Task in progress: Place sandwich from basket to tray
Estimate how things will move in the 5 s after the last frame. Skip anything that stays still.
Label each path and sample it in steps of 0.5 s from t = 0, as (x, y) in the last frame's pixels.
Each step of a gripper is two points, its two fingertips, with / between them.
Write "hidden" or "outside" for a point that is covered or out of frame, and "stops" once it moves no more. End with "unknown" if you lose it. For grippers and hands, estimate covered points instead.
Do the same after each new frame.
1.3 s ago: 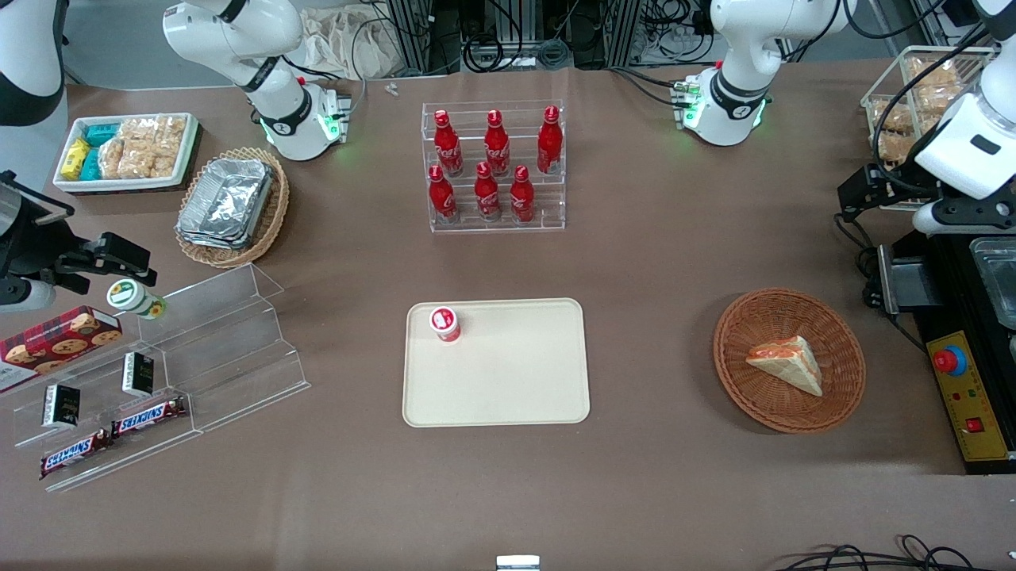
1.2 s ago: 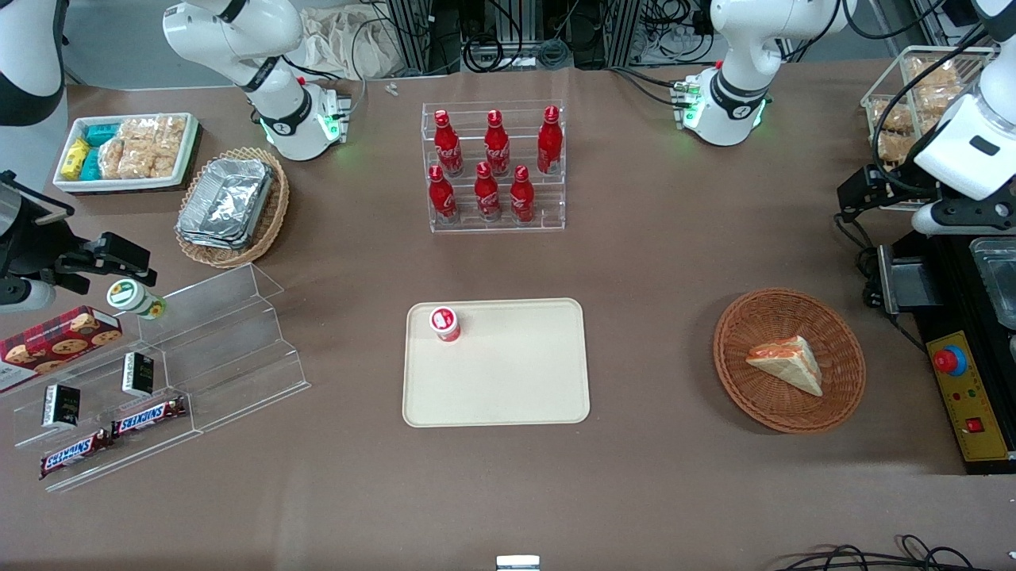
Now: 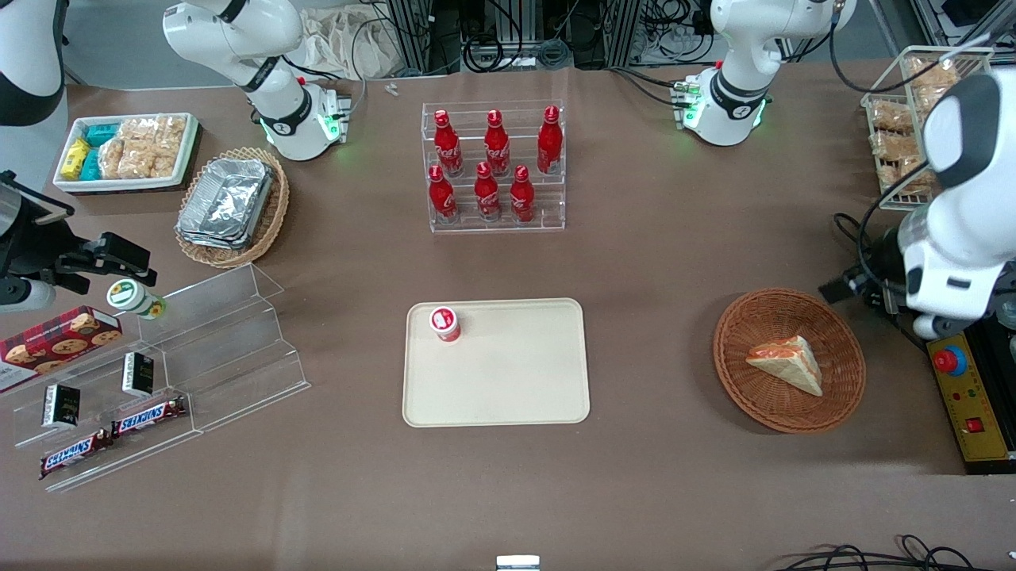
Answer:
triangular sandwich: (789, 363) (789, 363) (789, 363) (789, 365) (796, 358) (799, 315) (668, 322) (569, 348) (564, 356) (559, 365) (557, 368)
gripper: (826, 296)/(872, 267) (803, 351)/(829, 312) (801, 368)/(815, 327) (782, 376)/(793, 338) (800, 373)/(804, 355) (804, 310)/(812, 303) (667, 297)/(677, 295) (567, 326)/(577, 327) (552, 351)/(562, 352) (547, 362)/(588, 362) (626, 315)/(683, 313)

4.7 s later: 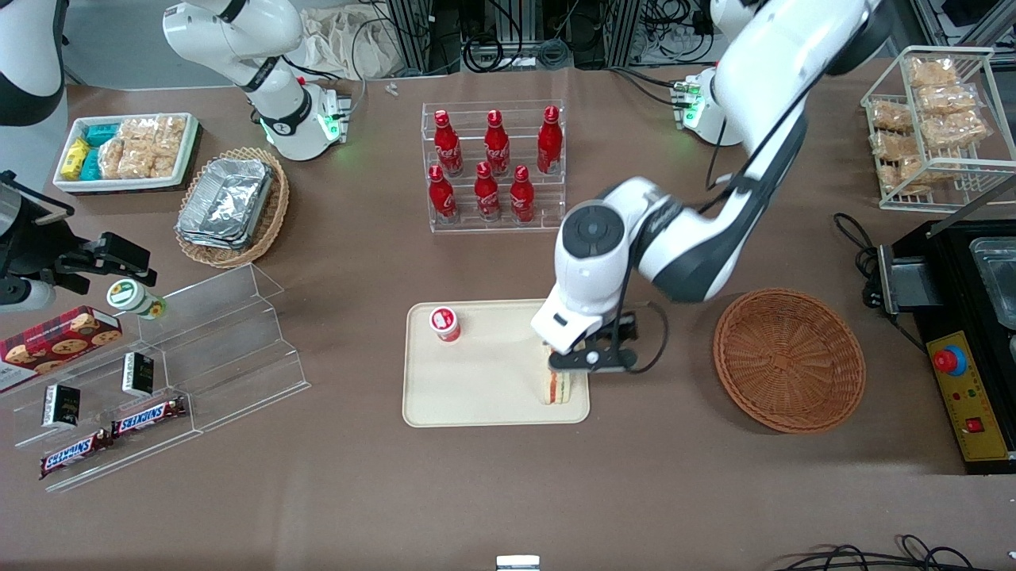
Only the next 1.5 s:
gripper: (568, 346)/(619, 343) (665, 310)/(725, 309) (734, 277)/(799, 280) (848, 231)/(918, 232)

